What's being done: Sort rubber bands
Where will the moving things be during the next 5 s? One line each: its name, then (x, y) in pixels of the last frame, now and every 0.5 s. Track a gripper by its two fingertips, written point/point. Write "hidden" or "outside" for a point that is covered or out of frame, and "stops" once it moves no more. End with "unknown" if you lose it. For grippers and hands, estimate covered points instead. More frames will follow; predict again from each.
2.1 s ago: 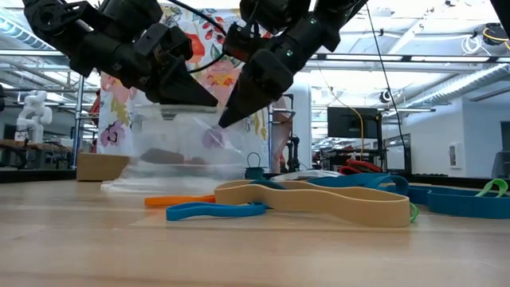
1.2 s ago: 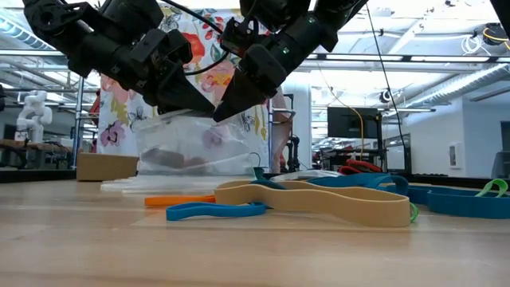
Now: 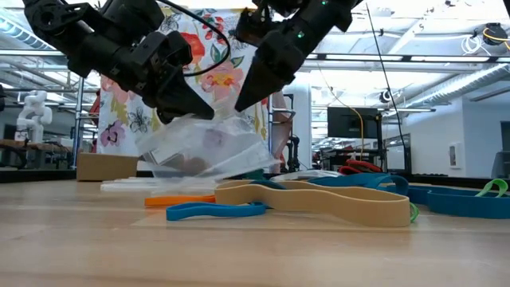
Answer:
clear plastic zip bag: (207, 145) (207, 147) (209, 146) (209, 146) (209, 147) (212, 147) (226, 143) (235, 143) (245, 142) (249, 143) (235, 141)
robot's left gripper: (212, 117)/(212, 115) (211, 118)/(211, 116) (212, 118)/(212, 115) (212, 117)/(212, 115) (213, 116)/(212, 114) (213, 116)/(213, 113) (212, 117)/(212, 115) (212, 117)/(211, 114) (211, 117)/(211, 114) (220, 109)/(220, 101) (224, 94)/(222, 85)
robot's right gripper: (238, 109)/(238, 109) (232, 97)/(232, 97) (231, 94)/(232, 97) (230, 93)/(231, 96) (223, 98)/(223, 100) (227, 103)/(227, 103) (250, 96)/(250, 96) (270, 99)/(270, 99) (270, 98)/(270, 98) (270, 97)/(270, 97) (243, 86)/(243, 86)

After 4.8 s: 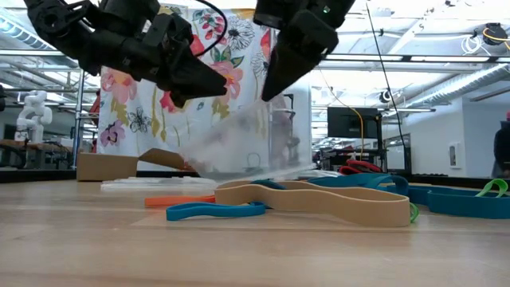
clear plastic zip bag: (247, 143) (218, 137) (218, 136) (217, 135) (217, 135) (218, 136) (217, 135) (217, 132) (221, 124) (215, 127) (206, 138)
robot's left gripper: (226, 91)/(226, 83) (223, 94)/(222, 85) (224, 95)/(222, 87) (223, 97)/(222, 88) (222, 98)/(221, 89) (223, 95)/(222, 86) (224, 94)/(222, 85) (220, 101)/(219, 92) (209, 123)/(208, 116) (205, 125)/(205, 124) (192, 142)/(192, 142)
robot's right gripper: (260, 98)/(260, 98) (240, 85)/(240, 85) (239, 84)/(239, 84) (238, 83)/(238, 83) (238, 83)/(238, 83) (240, 85)/(240, 85) (237, 82)/(237, 82) (236, 81)/(236, 81) (228, 72)/(228, 72) (229, 74)/(229, 74) (296, 126)/(296, 126)

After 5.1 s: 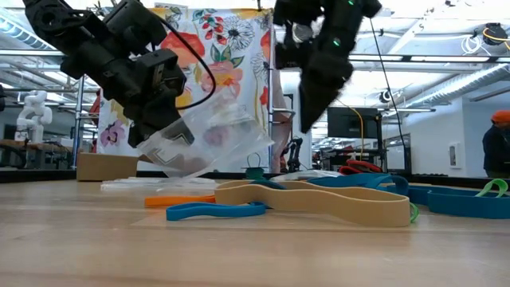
clear plastic zip bag: (205, 140) (203, 144) (210, 141) (213, 143) (214, 141) (220, 135) (230, 134) (228, 141) (218, 138) (222, 133) (229, 138)
teal rubber band: (347, 180) (347, 180) (347, 180) (335, 171) (291, 120) (227, 43) (227, 57) (255, 128) (258, 138) (266, 133) (276, 134)
robot's left gripper: (191, 142)/(192, 142) (186, 144)/(186, 144) (198, 137)/(198, 137) (197, 143)/(197, 142) (198, 144)/(198, 144) (208, 135)/(208, 135) (220, 120)/(220, 120) (222, 117)/(222, 117) (226, 111)/(226, 111) (234, 102)/(234, 102) (235, 106)/(235, 106)
robot's right gripper: (306, 134)/(305, 134) (358, 151)/(358, 151) (337, 162)/(334, 162) (315, 197)/(312, 194) (240, 84)/(240, 84) (207, 12)/(207, 12) (209, 25)/(209, 25) (222, 110)/(222, 110) (227, 119)/(227, 119) (225, 108)/(225, 108) (236, 135)/(236, 135)

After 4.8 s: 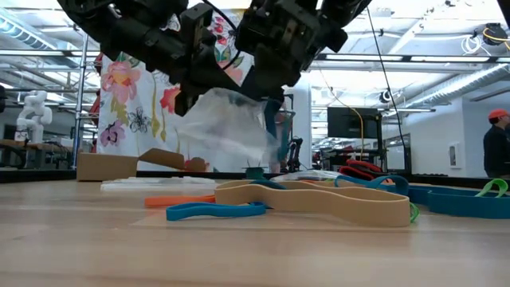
clear plastic zip bag: (227, 130) (231, 149) (234, 169) (233, 168) (232, 168) (231, 167) (231, 167) (232, 167) (232, 163) (237, 163) (237, 163)
teal rubber band: (275, 128) (277, 145) (279, 162) (281, 164) (283, 165) (285, 169) (286, 176) (288, 164) (273, 124) (243, 146) (237, 143)
robot's left gripper: (240, 93)/(240, 93) (234, 144)/(234, 144) (233, 175)/(233, 175) (238, 173)/(238, 173) (238, 173)/(238, 173) (229, 182)/(229, 182) (229, 182)/(229, 182) (229, 182)/(229, 182) (230, 181)/(230, 181) (237, 174)/(237, 174) (235, 175)/(235, 175)
robot's right gripper: (236, 104)/(236, 104) (245, 160)/(245, 160) (245, 159)/(245, 159) (240, 158)/(240, 158) (249, 160)/(249, 164) (274, 139)/(274, 144) (277, 190)/(276, 189) (279, 200)/(279, 200) (264, 124)/(264, 124) (240, 146)/(240, 146) (220, 131)/(220, 131)

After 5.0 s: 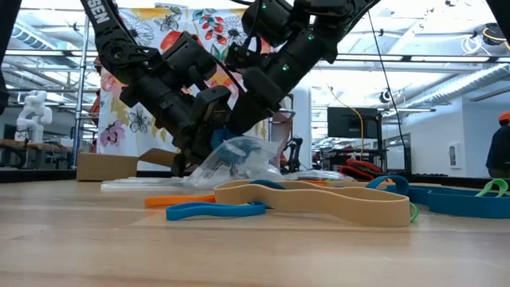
clear plastic zip bag: (237, 163) (237, 166) (237, 175) (236, 164) (235, 159) (233, 156) (229, 158) (228, 159) (230, 157) (231, 156) (235, 152)
teal rubber band: (237, 143) (238, 142) (239, 173) (242, 169) (243, 162) (241, 156) (238, 160) (237, 162) (241, 158) (242, 157) (246, 155)
thin blue rubber band: hidden hidden hidden hidden hidden hidden hidden hidden hidden (251, 121) (254, 142)
robot's left gripper: (235, 175)/(235, 175) (238, 173)/(238, 173) (235, 175)/(235, 175) (247, 136)/(247, 136) (239, 142)/(239, 142) (231, 152)/(231, 152) (227, 156)/(227, 156) (227, 155)/(227, 155) (231, 152)/(231, 152) (231, 151)/(231, 151) (237, 143)/(237, 143)
robot's right gripper: (220, 131)/(220, 131) (226, 134)/(226, 134) (241, 192)/(241, 192) (249, 182)/(249, 182) (235, 158)/(236, 158) (228, 126)/(232, 127) (288, 157)/(288, 157) (356, 190)/(355, 188) (312, 164)/(312, 164) (239, 107)/(239, 107) (242, 148)/(242, 148)

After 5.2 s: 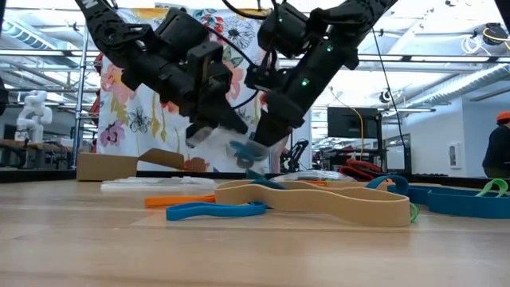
clear plastic zip bag: (237, 151) (249, 152) (237, 158) (235, 159) (233, 159) (234, 158) (234, 157) (234, 157) (235, 156) (237, 154) (238, 152)
teal rubber band: (248, 154) (260, 147) (249, 156) (246, 159) (243, 161) (241, 162) (241, 162) (241, 162) (242, 160) (248, 157) (252, 154)
thin blue rubber band: (255, 150) (266, 140) (253, 147) (251, 149) (250, 151) (249, 150) (249, 150) (249, 150) (251, 148) (256, 146) (260, 144)
large teal rubber band: (443, 198) (443, 198) (443, 198) (443, 198) (443, 198) (442, 197) (439, 197) (426, 192) (305, 136) (288, 129) (275, 124)
light green rubber band: (492, 191) (492, 191) (492, 191) (492, 191) (492, 191) (488, 191) (481, 191) (467, 191) hidden hidden hidden
robot's left gripper: (246, 129)/(246, 129) (246, 135)/(246, 135) (242, 139)/(242, 139) (238, 143)/(238, 143) (234, 147)/(234, 147) (233, 148)/(233, 148) (233, 148)/(233, 148) (233, 148)/(233, 148) (234, 147)/(234, 147) (234, 147)/(234, 147) (243, 139)/(243, 139)
robot's right gripper: (250, 153)/(250, 153) (263, 139)/(263, 139) (243, 146)/(243, 147) (248, 130)/(250, 134) (289, 146)/(289, 150) (378, 175)/(377, 178) (392, 192)/(393, 192) (365, 172)/(365, 172) (282, 89)/(282, 89) (249, 49)/(249, 49) (240, 103)/(240, 103)

